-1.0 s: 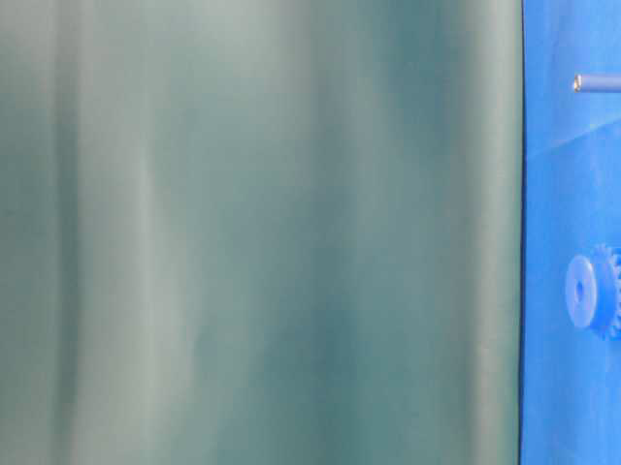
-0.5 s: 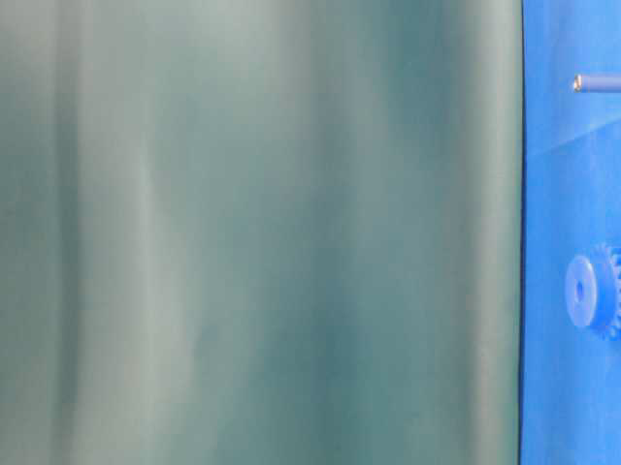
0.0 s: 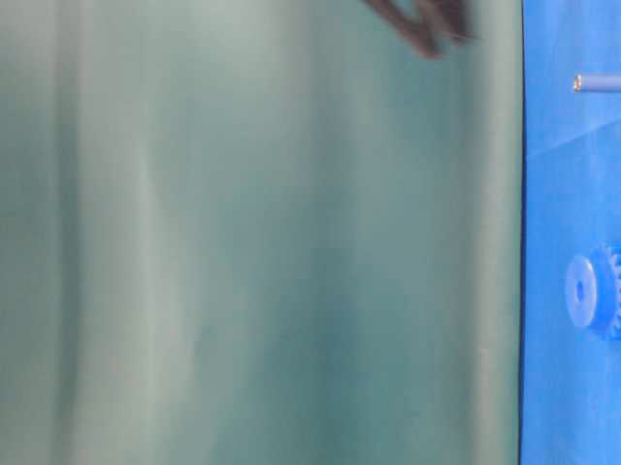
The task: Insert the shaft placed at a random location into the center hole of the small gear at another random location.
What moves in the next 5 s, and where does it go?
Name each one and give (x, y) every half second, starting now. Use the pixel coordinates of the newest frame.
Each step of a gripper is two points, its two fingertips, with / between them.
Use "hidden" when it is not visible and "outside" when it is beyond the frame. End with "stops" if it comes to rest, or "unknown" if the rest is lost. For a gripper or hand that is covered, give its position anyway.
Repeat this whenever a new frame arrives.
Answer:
light blue metal shaft: (617, 83) (617, 83) (617, 83) (597, 85) (525, 91) (517, 201) (526, 243) (540, 266) (554, 290) (588, 291) (600, 290)
black robot gripper: (464, 42)/(433, 56) (606, 95)/(563, 92) (588, 94)/(575, 95) (569, 96)/(559, 97) (496, 100)/(488, 102) (489, 211)/(484, 212) (499, 253)/(495, 253) (513, 279)/(509, 277) (527, 304)/(524, 300) (561, 304)/(558, 300) (573, 302)/(569, 298)

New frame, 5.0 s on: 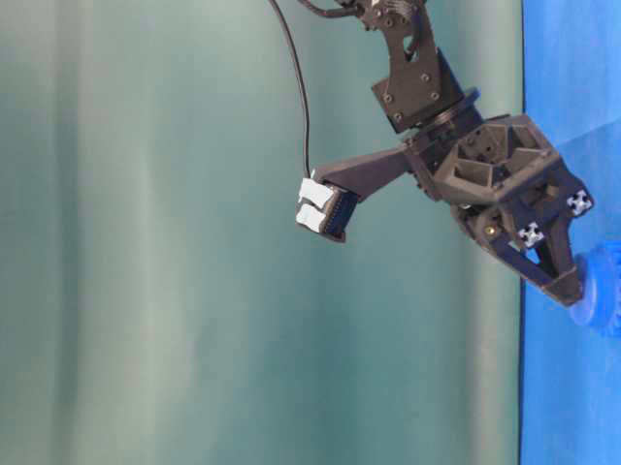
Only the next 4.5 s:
black robot gripper: (573, 302)/(570, 298) (581, 308)/(569, 297) (589, 313)/(569, 295) (579, 316)/(558, 295) (540, 313)/(519, 294) (517, 247)/(494, 234) (517, 188)/(486, 178) stops

